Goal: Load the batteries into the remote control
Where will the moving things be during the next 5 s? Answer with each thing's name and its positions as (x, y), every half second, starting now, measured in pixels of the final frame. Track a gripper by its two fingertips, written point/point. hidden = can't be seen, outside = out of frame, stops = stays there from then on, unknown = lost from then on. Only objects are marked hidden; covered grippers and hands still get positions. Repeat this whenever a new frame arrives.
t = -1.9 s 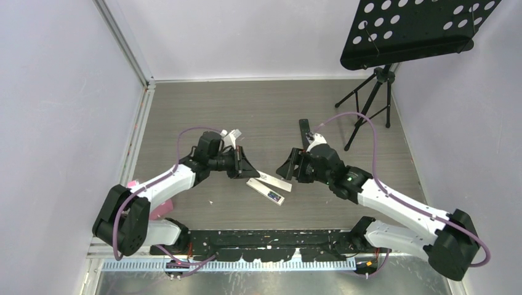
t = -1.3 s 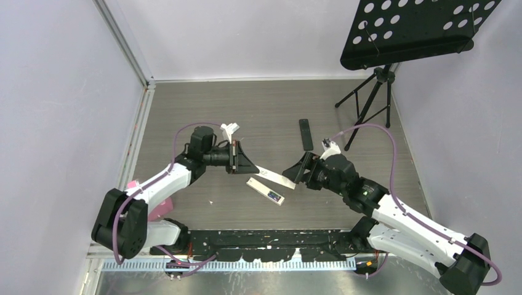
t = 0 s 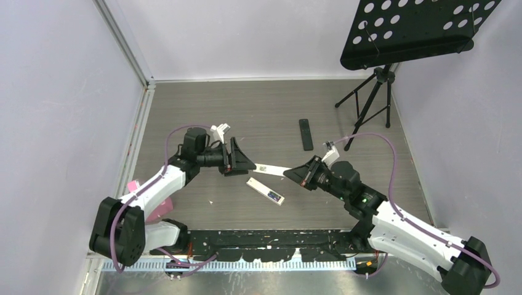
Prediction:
white remote control body: (265, 192) (265, 192) (266, 186) (266, 176) (264, 171) stops
white battery cover: (272, 170) (276, 188) (282, 189) (280, 181) (275, 177) (265, 171) (262, 166) (261, 162) (263, 164) stops
robot's left gripper: (248, 171)/(255, 166) (226, 177)/(243, 170) (230, 182)/(245, 175) (232, 184)/(246, 176) (232, 184)/(245, 175) (233, 178)/(244, 170) (233, 177)/(244, 169) (235, 176)/(244, 169) (235, 174)/(244, 167) stops
robot's right gripper: (285, 173)/(285, 173) (281, 190)/(281, 190) (289, 189)/(290, 189) (287, 180)/(287, 180) (282, 177)/(282, 177) (274, 169)/(274, 169) (272, 165)/(273, 165) (271, 160)/(271, 160) (272, 162)/(272, 162) (272, 163)/(272, 163) (273, 166)/(274, 166)

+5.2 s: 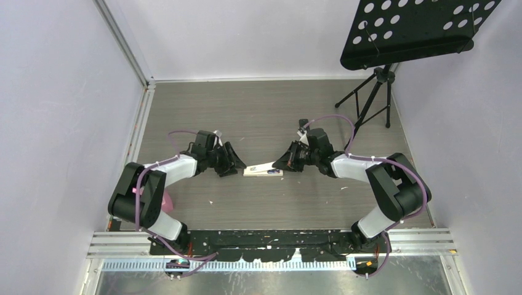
robot's right gripper: (274, 166)/(274, 166) (276, 168)/(276, 168) (278, 169)/(278, 169) (279, 168)/(280, 169) (284, 168)/(295, 174) (286, 173)/(295, 177) (287, 171)/(290, 173) (287, 172)/(289, 172) (286, 173)/(286, 173) (285, 172)/(286, 172) (278, 173)/(294, 169)

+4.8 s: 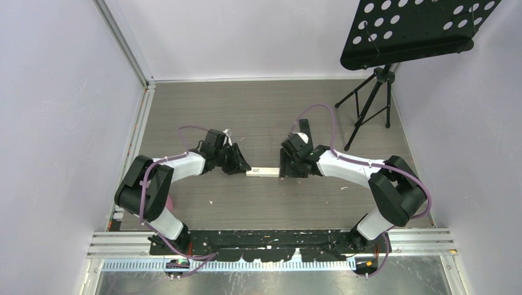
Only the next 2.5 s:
white remote control body: (266, 173) (266, 173) (266, 173) (271, 163) (278, 151) (283, 143)
white battery cover: (266, 171) (266, 171) (266, 172) (271, 162) (278, 150) (283, 142)
robot's left gripper: (245, 170)/(249, 167) (222, 158)/(239, 153) (201, 153)/(223, 149) (195, 158)/(219, 155) (198, 160)/(222, 156) (192, 162)/(216, 158)
robot's right gripper: (281, 174)/(294, 174) (265, 173)/(278, 164) (264, 179)/(273, 168) (271, 162)/(276, 158) (277, 146)/(289, 142) (296, 137)/(318, 137)

